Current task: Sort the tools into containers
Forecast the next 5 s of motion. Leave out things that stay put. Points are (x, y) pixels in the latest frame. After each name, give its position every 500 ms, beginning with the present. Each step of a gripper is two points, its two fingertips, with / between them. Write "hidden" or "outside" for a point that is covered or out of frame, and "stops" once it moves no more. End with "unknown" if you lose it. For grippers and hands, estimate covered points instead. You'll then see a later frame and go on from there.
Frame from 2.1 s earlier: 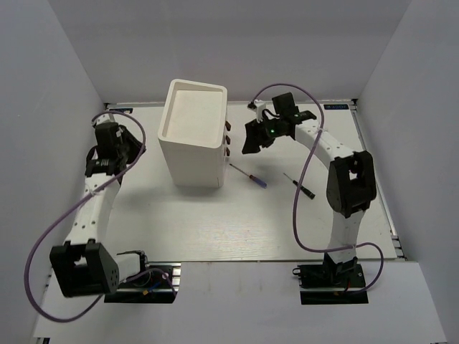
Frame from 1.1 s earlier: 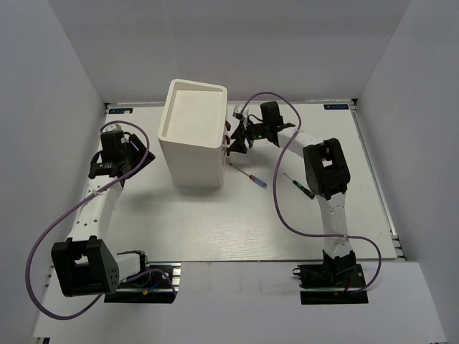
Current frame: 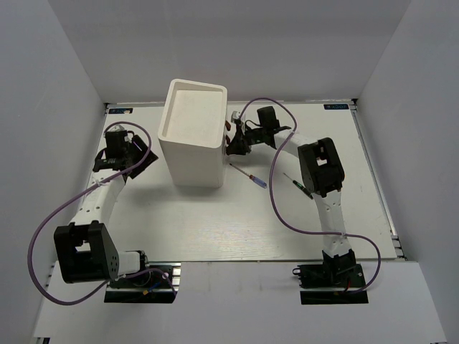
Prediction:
white drawer with brown handle: (204, 155) (207, 155) (215, 155) (232, 155) stops
black and green screwdriver: (300, 186) (300, 186) (300, 186) (300, 186) (300, 186) (302, 184) (305, 180) (307, 174) (309, 171) (310, 173) (296, 165)
robot's left gripper: (144, 167)/(156, 157) (145, 166)/(157, 155) (146, 166)/(158, 155) (145, 165)/(158, 153) (147, 151)/(147, 151) (153, 155)/(166, 154) (153, 161)/(167, 161) (155, 164)/(168, 163) stops
robot's right gripper: (226, 152)/(227, 149) (227, 151)/(227, 151) (241, 151)/(241, 151) (255, 154)/(258, 149) (281, 153)/(282, 153) (300, 196)/(305, 191) (296, 193)/(301, 187) (308, 176)/(314, 168) (306, 171)/(312, 164) (310, 175)/(313, 170) (299, 170)/(300, 169)

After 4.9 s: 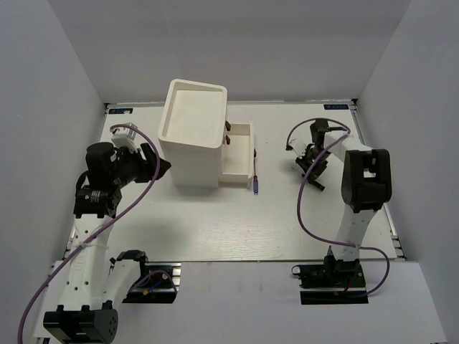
blue-handled screwdriver: (255, 176) (255, 176) (255, 176) (255, 176) (255, 176) (255, 176) (255, 176) (265, 177) (256, 147) (239, 148) (233, 151)
black and green screwdriver: (309, 178) (259, 132) (237, 135) (232, 151) (232, 152) (232, 152) (231, 152) stops
robot's left gripper: (156, 164)/(169, 163) (161, 160)/(174, 159) (165, 157)/(178, 157) (167, 158)/(181, 158) (171, 158)/(184, 158) (171, 160)/(184, 161) (170, 162)/(183, 162) (169, 163)/(183, 163) (149, 175)/(165, 169) (137, 178)/(153, 167) (141, 160)/(142, 159)
robot's right gripper: (310, 181)/(311, 181) (256, 136)/(257, 137) (236, 135)/(238, 136) (250, 141)/(251, 141) (264, 173)/(270, 173) (255, 179)/(261, 179) (253, 182)/(260, 182) (262, 183)/(264, 183) (262, 157)/(265, 157) (238, 145)/(244, 146) (257, 134)/(257, 134)

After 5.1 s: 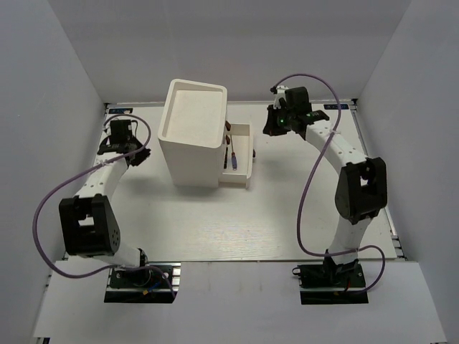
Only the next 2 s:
white drawer with brown handle: (231, 155) (225, 156) (209, 155) (204, 155) (204, 155)
robot's left gripper: (145, 157)/(147, 155) (160, 150)/(163, 147) (165, 152)/(169, 150) (166, 155)/(169, 152) (138, 162)/(153, 150)
robot's right gripper: (264, 132)/(264, 132) (253, 157)/(253, 157) (232, 153)/(232, 153) (226, 152)/(226, 152) (244, 163)/(259, 157)

